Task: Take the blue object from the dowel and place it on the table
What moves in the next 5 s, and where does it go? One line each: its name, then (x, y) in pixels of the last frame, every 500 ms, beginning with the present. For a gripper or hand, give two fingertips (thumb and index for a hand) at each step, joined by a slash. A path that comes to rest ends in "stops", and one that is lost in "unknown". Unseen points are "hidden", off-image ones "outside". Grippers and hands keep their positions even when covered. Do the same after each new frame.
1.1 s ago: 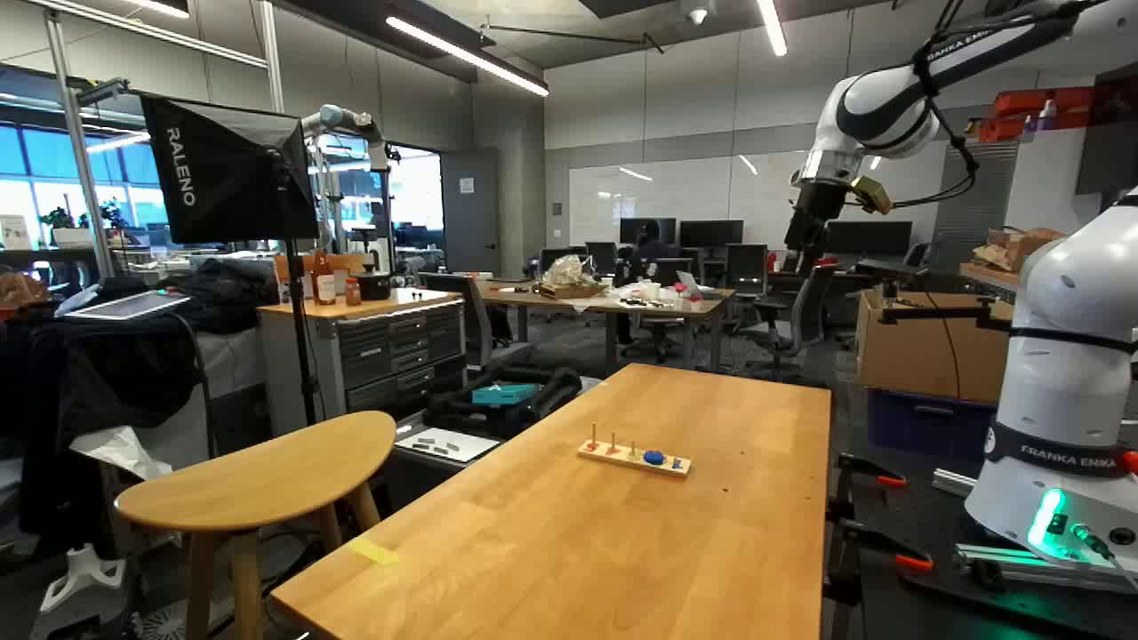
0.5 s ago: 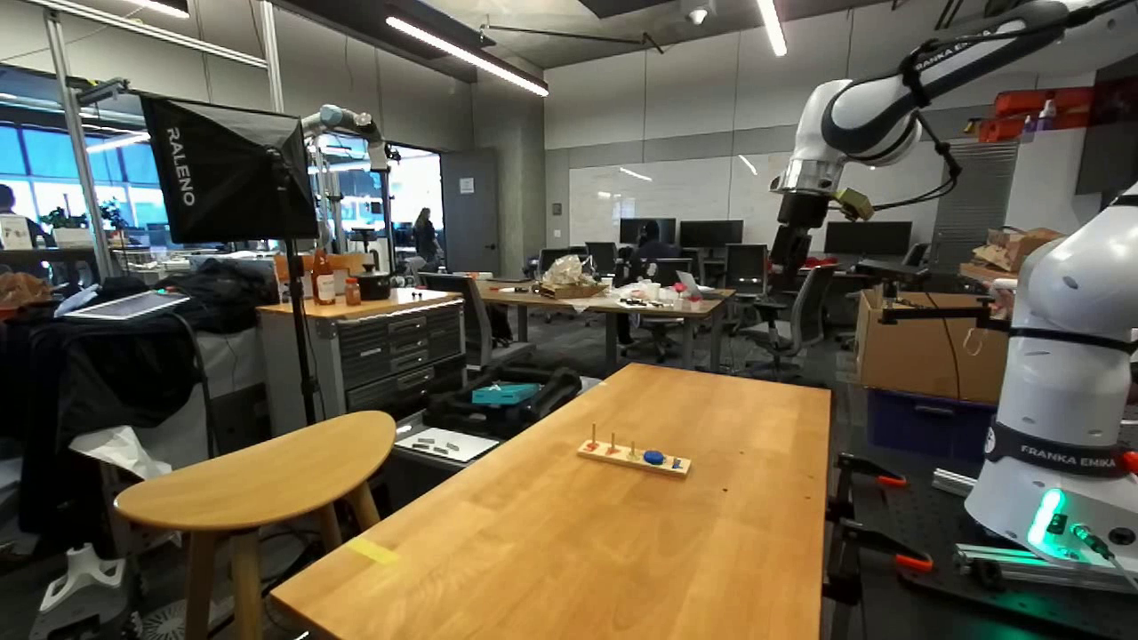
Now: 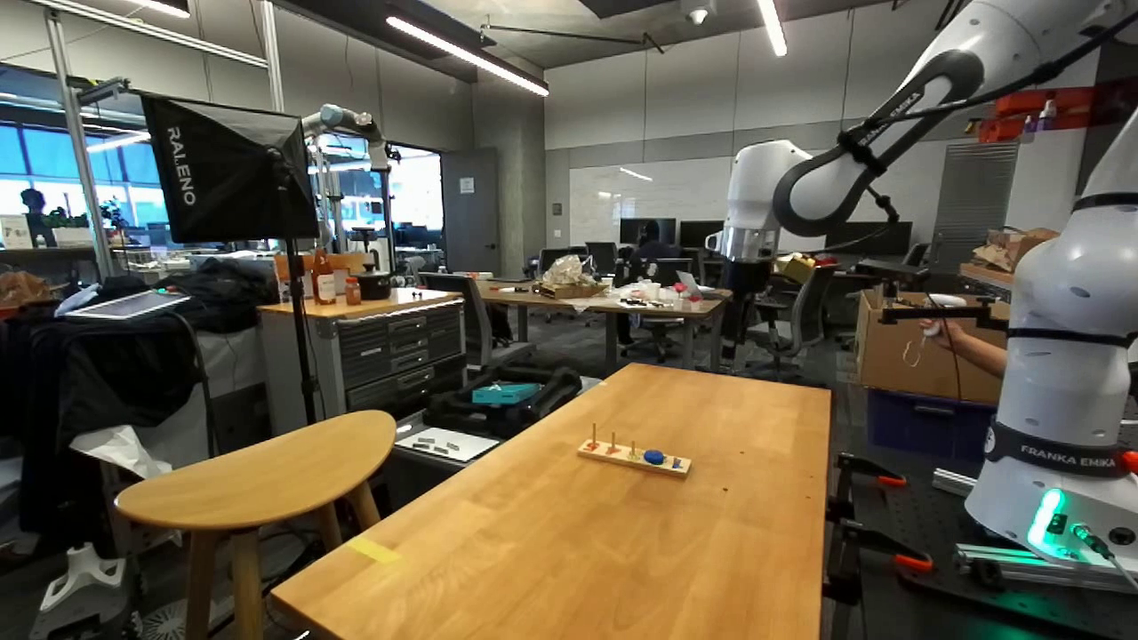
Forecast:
blue disc: (653, 457) (653, 457) (653, 457) (653, 457) (652, 457) (647, 449) (650, 416) (676, 413) (676, 418) stops
human hand: (937, 322)/(928, 331) (909, 327)/(898, 339) (907, 329)/(895, 341) (907, 331)/(893, 342) (910, 330)/(896, 341) (935, 322)/(920, 333) (944, 356)/(930, 363) (932, 379)/(919, 386) outside outside outside
gripper: (738, 343)/(729, 357) (693, 387)/(684, 408) (672, 417)/(662, 440) (662, 435)/(652, 457) (657, 450)/(650, 463) (649, 447)/(643, 457) (651, 405)/(644, 413) (682, 413)/(675, 421) (680, 421)/(671, 436) (678, 395)/(677, 414) (700, 328)/(702, 344)

